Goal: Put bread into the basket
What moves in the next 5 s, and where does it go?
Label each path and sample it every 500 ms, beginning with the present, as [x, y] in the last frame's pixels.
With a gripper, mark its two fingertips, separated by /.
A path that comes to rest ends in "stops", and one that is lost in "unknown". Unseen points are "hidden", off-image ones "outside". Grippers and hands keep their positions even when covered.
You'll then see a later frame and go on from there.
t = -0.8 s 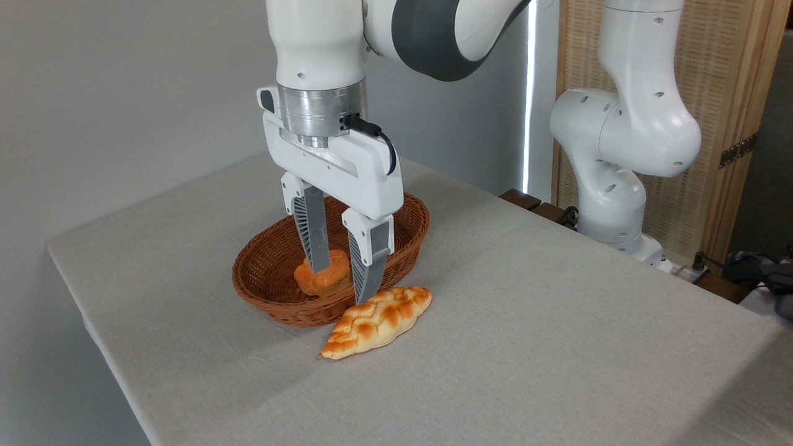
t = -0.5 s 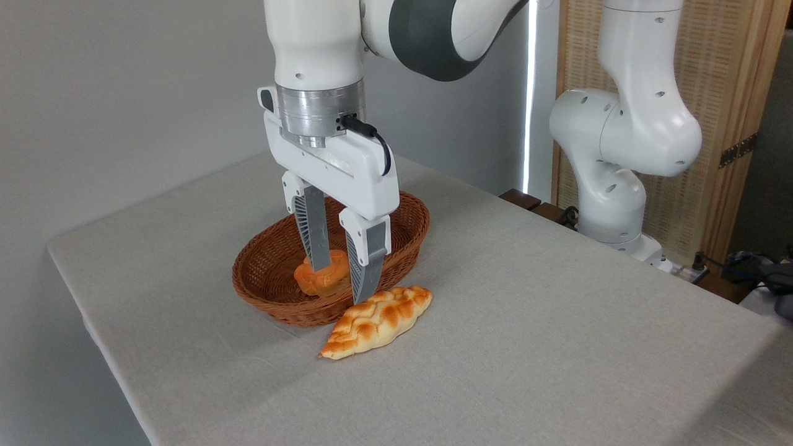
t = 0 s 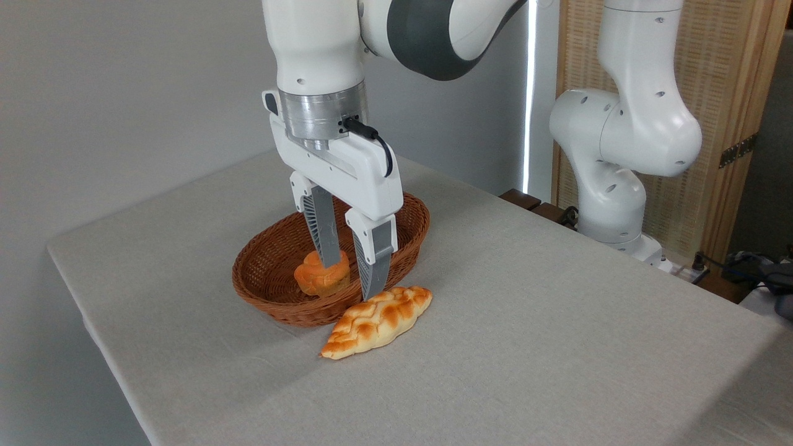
robot gripper: [331, 265]/[370, 300] [365, 258]/[396, 294] [394, 272]/[417, 310] [412, 281]/[421, 321] [419, 284]/[418, 325] [417, 284]/[418, 325] [415, 284]/[417, 326] [413, 287]/[415, 329] [411, 295]/[412, 329] [414, 310]/[415, 322] [411, 307]/[412, 318]

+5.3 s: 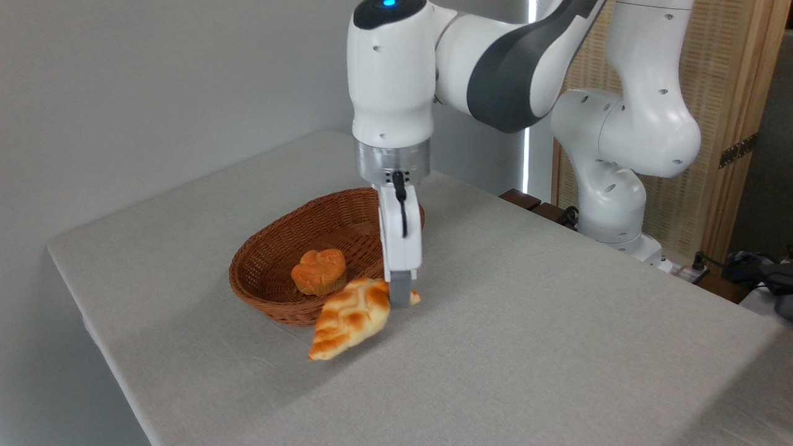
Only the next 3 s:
braided golden bread: [357, 315] [328, 265] [316, 237] [327, 240] [333, 244] stops
robot gripper: [400, 296]/[400, 307] [368, 252]/[367, 261] [356, 227]/[353, 235] [361, 217]/[357, 241] [365, 220]/[366, 257] [363, 236]/[387, 272] [357, 242]/[396, 275]

